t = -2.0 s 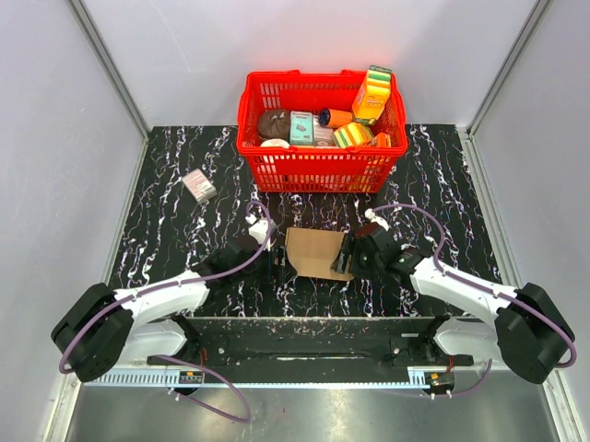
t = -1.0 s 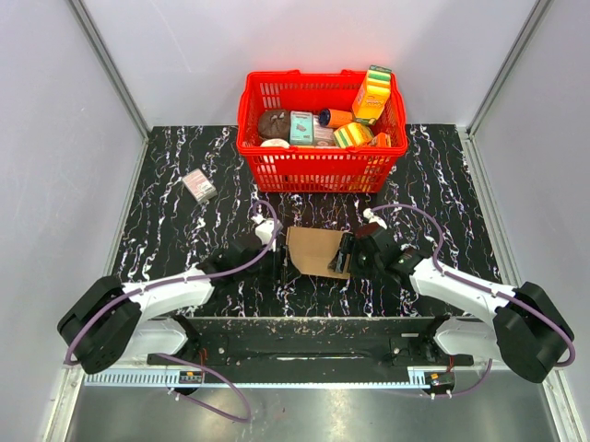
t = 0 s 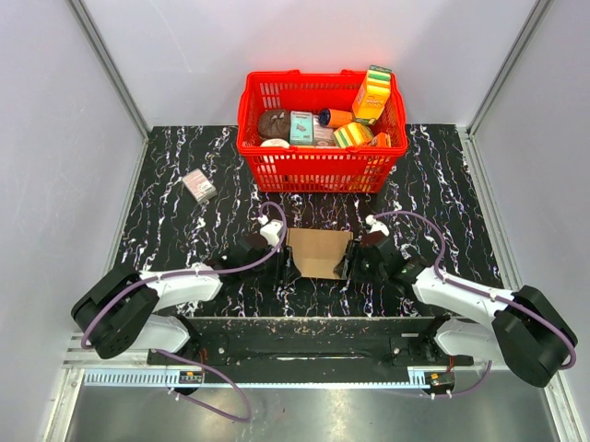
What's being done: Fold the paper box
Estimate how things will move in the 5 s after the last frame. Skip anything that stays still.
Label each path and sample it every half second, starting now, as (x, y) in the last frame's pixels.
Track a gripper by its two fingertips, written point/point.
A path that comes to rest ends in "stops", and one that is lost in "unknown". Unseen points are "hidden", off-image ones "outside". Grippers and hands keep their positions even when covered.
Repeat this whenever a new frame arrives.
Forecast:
brown cardboard box: (319, 253) (320, 252) (320, 251) (320, 250) (320, 250) (320, 250) (319, 252) (320, 256) (322, 259) (326, 260) (331, 260)
left gripper: (293, 280)/(289, 250) (292, 279)/(289, 251) (290, 265)/(294, 242) (298, 243)/(307, 230) (310, 229)/(316, 223) (310, 223)/(316, 219) (304, 228)/(309, 225) (295, 236)/(301, 234) (287, 250)/(293, 247) (289, 258)/(295, 255) (298, 259)/(303, 256)
right gripper: (335, 273)/(349, 244) (336, 272)/(351, 244) (338, 271)/(352, 244) (341, 271)/(353, 245) (344, 267)/(352, 253) (342, 265)/(346, 260) (333, 268)/(338, 262) (332, 268)/(337, 262) (345, 273)/(348, 267) (356, 277)/(356, 270) (357, 276)/(357, 269)

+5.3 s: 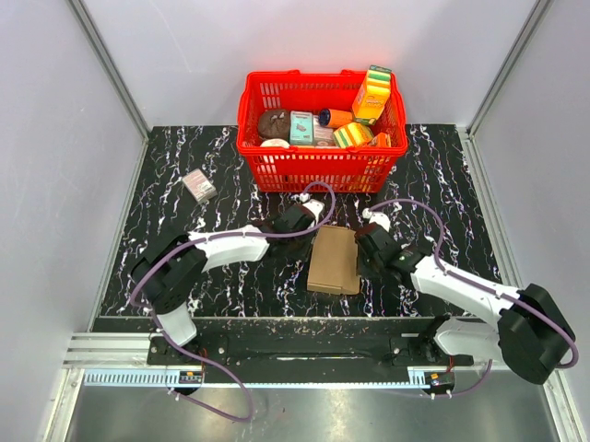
left gripper: (303, 260)/(309, 257) (305, 261)/(311, 258) (308, 263)/(313, 261) (307, 263)/(313, 261) (304, 269)/(309, 266) (303, 275)/(309, 272) (307, 283)/(313, 280) (308, 288)/(314, 285) (308, 286)/(314, 283) (304, 268)/(309, 266) (299, 251)/(305, 248)
right gripper: (358, 274)/(358, 268) (355, 274)/(355, 267) (354, 274)/(353, 267) (352, 274)/(351, 267) (356, 281)/(356, 275) (358, 288)/(358, 282) (355, 294)/(356, 288) (354, 296)/(355, 290) (356, 292)/(356, 285) (358, 271)/(358, 264) (361, 250)/(361, 243)

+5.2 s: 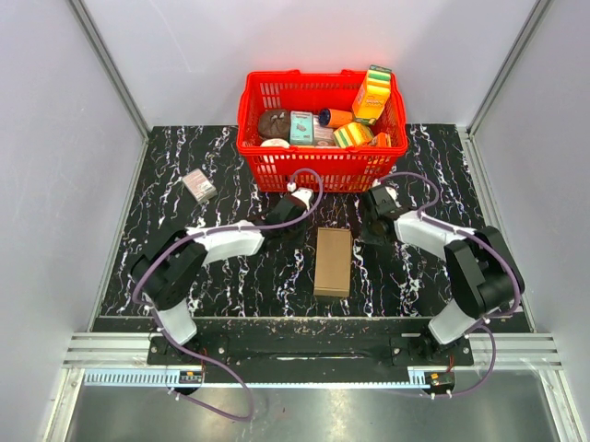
left gripper: (298, 245)/(303, 242) (300, 245)/(305, 242) (302, 245)/(308, 242) (305, 245)/(310, 242) (304, 246)/(309, 243) (306, 247)/(312, 245) (308, 248)/(314, 245) (300, 248)/(306, 246) (291, 263)/(297, 260) (293, 279)/(298, 276) (296, 285)/(302, 282)
right gripper: (361, 242)/(361, 236) (361, 242)/(361, 236) (361, 242)/(361, 236) (361, 242)/(361, 236) (360, 251)/(361, 245) (356, 251)/(357, 244) (354, 250)/(355, 244) (358, 250)/(359, 244) (356, 264)/(357, 258) (350, 284)/(351, 278) (346, 297)/(347, 291)

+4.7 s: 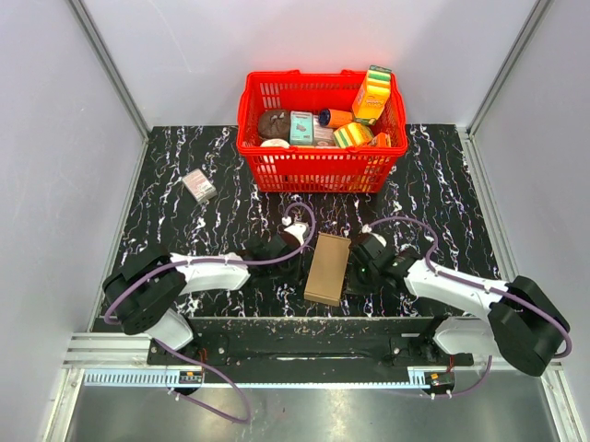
left gripper: (296, 283)/(301, 280) (297, 287)/(302, 284) (299, 292)/(304, 290) (300, 296)/(305, 293) (300, 299)/(305, 296) (300, 303)/(305, 300) (300, 306)/(305, 303) (301, 307)/(306, 304) (301, 307)/(307, 304) (294, 292)/(300, 289) (299, 288)/(305, 285)
right gripper: (347, 292)/(348, 285) (346, 300)/(347, 294) (346, 302)/(347, 295) (347, 303)/(347, 296) (346, 305)/(347, 298) (346, 307)/(347, 301) (346, 309)/(347, 303) (346, 309)/(347, 303) (348, 306)/(349, 300) (354, 291)/(354, 285) (351, 287)/(352, 280)

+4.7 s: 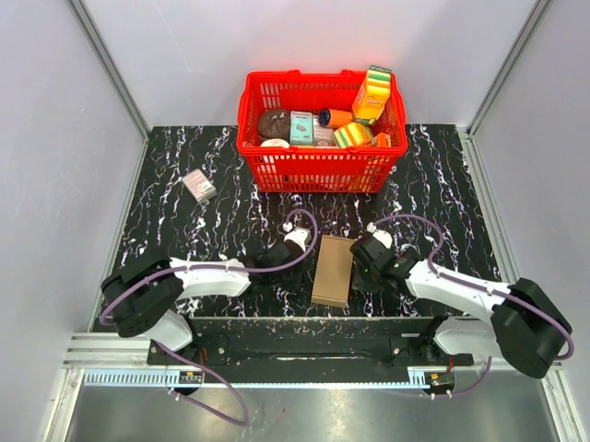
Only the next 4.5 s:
left gripper: (294, 288)/(300, 285) (304, 288)/(310, 285) (295, 283)/(301, 280) (300, 268)/(306, 265) (305, 266)/(310, 263) (301, 258)/(307, 255) (297, 248)/(302, 245) (305, 250)/(311, 248) (294, 252)/(300, 238) (275, 251)/(281, 224)
right gripper: (353, 287)/(354, 281) (349, 286)/(350, 280) (356, 283)/(357, 276) (357, 269)/(358, 263) (355, 266)/(356, 260) (357, 258)/(358, 252) (360, 247)/(361, 241) (356, 246)/(357, 240) (358, 244)/(364, 226) (363, 240)/(375, 207)

